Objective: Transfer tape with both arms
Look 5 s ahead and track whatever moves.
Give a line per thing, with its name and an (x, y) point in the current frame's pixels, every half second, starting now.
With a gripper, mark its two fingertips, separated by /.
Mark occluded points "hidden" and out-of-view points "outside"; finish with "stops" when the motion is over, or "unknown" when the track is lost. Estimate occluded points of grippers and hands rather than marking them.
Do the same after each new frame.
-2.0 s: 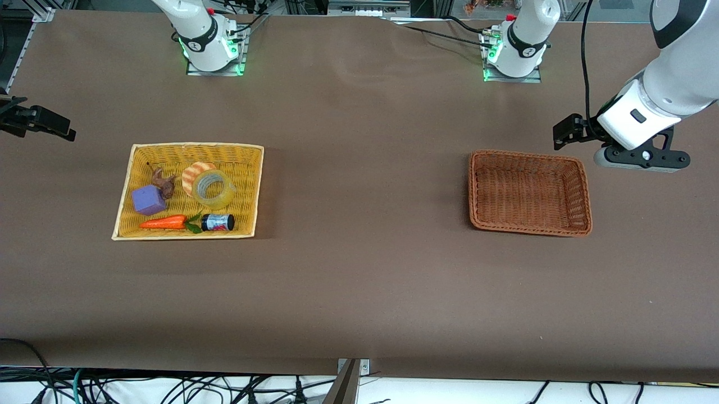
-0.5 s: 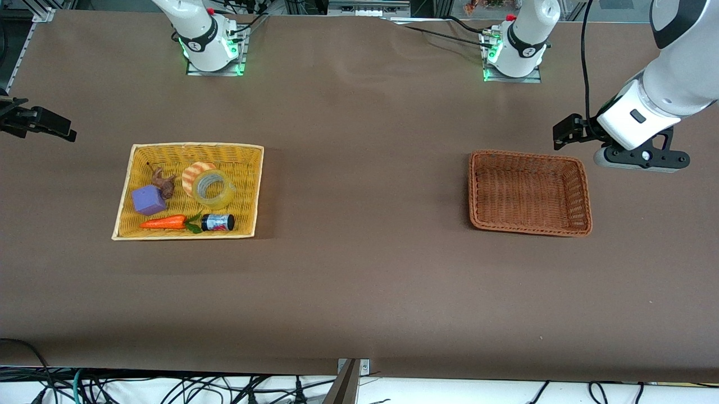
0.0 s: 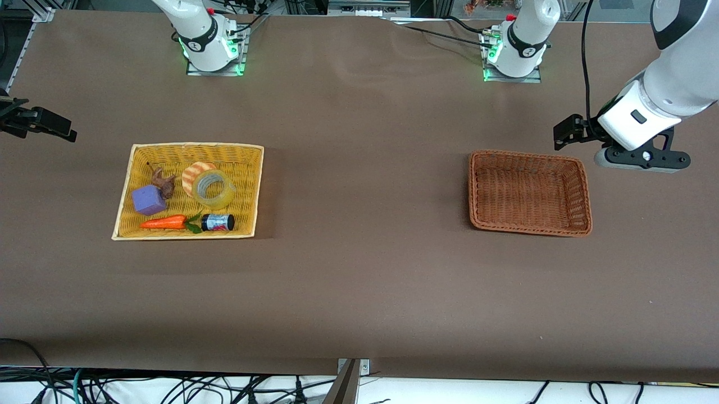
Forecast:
yellow tape roll: (213, 189) (213, 189) (213, 189) (213, 189) (213, 189) (213, 189) (213, 189) (215, 185) (216, 182) (245, 176) (312, 168)
robot's right gripper: (27, 133)/(73, 137) (29, 134)/(74, 138) (38, 141)/(82, 144) (113, 170)/(152, 173) (181, 182)/(212, 187) (198, 181)/(226, 188) (209, 187)/(236, 193) (221, 191)/(235, 194) (219, 189)/(225, 190) (255, 170)/(263, 172) (348, 159)/(355, 161)

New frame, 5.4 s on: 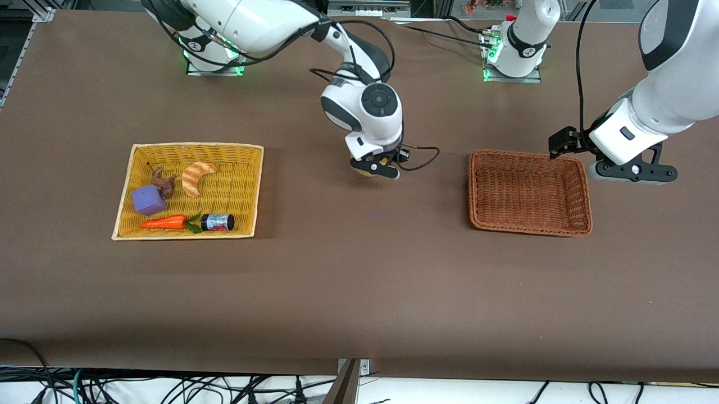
yellow tape roll: (370, 162) (374, 164) (374, 164) hidden (374, 164) (374, 164) (374, 164) (374, 164) (377, 164) (403, 167) (473, 172)
robot's left gripper: (553, 154)/(595, 158) (552, 155)/(594, 159) (548, 155)/(589, 159) (532, 154)/(571, 159) (444, 165)/(480, 164) (395, 169)/(426, 165) (384, 163)/(412, 161) (379, 162)/(406, 160) (382, 161)/(396, 160) (407, 166)/(414, 166) (491, 175)/(498, 176)
robot's right gripper: (382, 161)/(389, 163) (383, 167)/(390, 168) (380, 169)/(392, 172) (359, 172)/(391, 177) (236, 179)/(277, 179) (113, 186)/(155, 187) (54, 158)/(102, 159) (18, 122)/(69, 127) (36, 128)/(81, 132) (31, 134)/(75, 139) (30, 137)/(74, 142)

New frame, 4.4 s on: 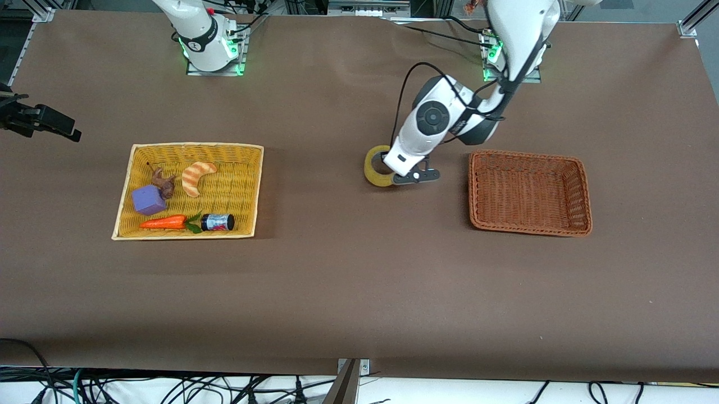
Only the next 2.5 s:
yellow tape roll: (383, 166) (453, 170) (498, 178) (505, 184) stops
robot's left gripper: (394, 163)/(400, 162) (467, 172)/(475, 173) (519, 179)/(526, 181) (515, 188)/(529, 193) (530, 176)/(564, 189) (572, 139)/(615, 151)

